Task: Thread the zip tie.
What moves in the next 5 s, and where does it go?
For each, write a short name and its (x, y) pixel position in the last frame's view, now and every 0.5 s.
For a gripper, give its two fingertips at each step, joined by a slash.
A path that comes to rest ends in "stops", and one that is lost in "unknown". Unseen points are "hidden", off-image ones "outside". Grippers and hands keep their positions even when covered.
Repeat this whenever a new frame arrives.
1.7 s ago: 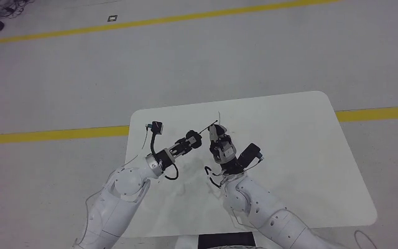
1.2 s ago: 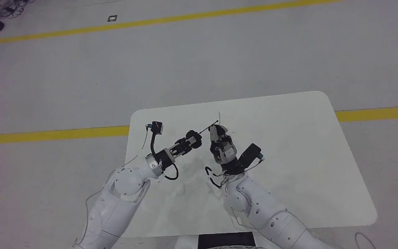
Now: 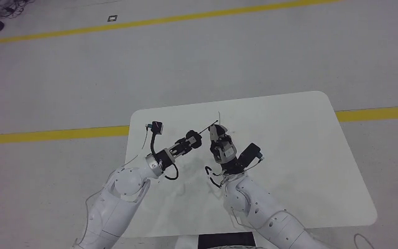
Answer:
black zip tie: (209, 127) (208, 127) (208, 127) (206, 129) (205, 129) (205, 130) (205, 131) (205, 131) (205, 131) (205, 131) (201, 130)
robot's right gripper: (213, 124)/(213, 124) (213, 125)/(213, 125) (212, 125)/(212, 125) (210, 126)/(211, 126) (208, 127)/(209, 127) (209, 127)/(209, 127) (210, 140)/(232, 125) (216, 147)/(243, 129) stops

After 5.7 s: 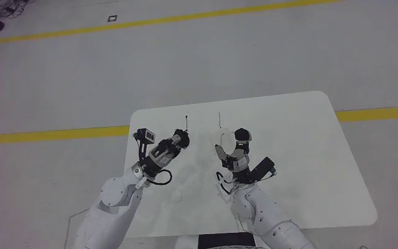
black zip tie: (187, 125) (198, 116) (204, 113) (205, 112) (200, 111) stops
black zip tie: (185, 133) (197, 125) (203, 123) (204, 122) (200, 122) stops
robot's left gripper: (186, 132)/(186, 132) (196, 122)/(196, 122) (206, 122)/(205, 122) (202, 120)/(202, 119) stops
robot's right gripper: (216, 147)/(243, 129) (221, 157)/(253, 132) (221, 156)/(255, 130) (221, 156)/(254, 130) (217, 156)/(250, 129) (209, 146)/(242, 118) (197, 138)/(229, 109) (195, 137)/(227, 108) (196, 133)/(227, 105) (200, 122)/(213, 110) (197, 124)/(210, 112)

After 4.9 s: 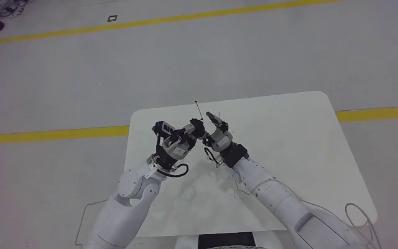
black zip tie: (200, 111) (199, 112) (199, 112) (199, 112) (199, 113) (200, 115) (202, 119) (204, 123) stops
robot's right gripper: (197, 125)/(211, 111) (197, 125)/(210, 112) (199, 121)/(207, 114) (200, 120)/(205, 115) (203, 118)/(203, 117) (203, 120)/(204, 120) (206, 124)/(206, 124) (205, 125)/(206, 124) (204, 125)/(205, 125) (205, 126)/(206, 126) (206, 131)/(225, 115)

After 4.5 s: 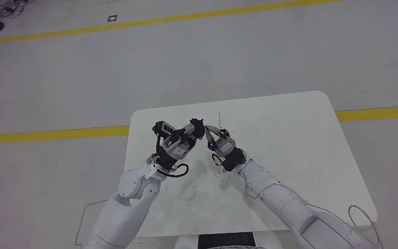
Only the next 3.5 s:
black zip tie: (200, 122) (200, 122) (200, 122) (200, 122) (195, 121) (189, 119) stops
robot's left gripper: (201, 121)/(201, 120) (201, 121)/(201, 120) (201, 121)/(201, 120) (201, 121)/(201, 120) (201, 119)/(201, 119) (190, 118)/(190, 118) stops
robot's right gripper: (205, 126)/(206, 126) (206, 131)/(225, 115) (231, 130)/(271, 108) (250, 123)/(295, 106) stops

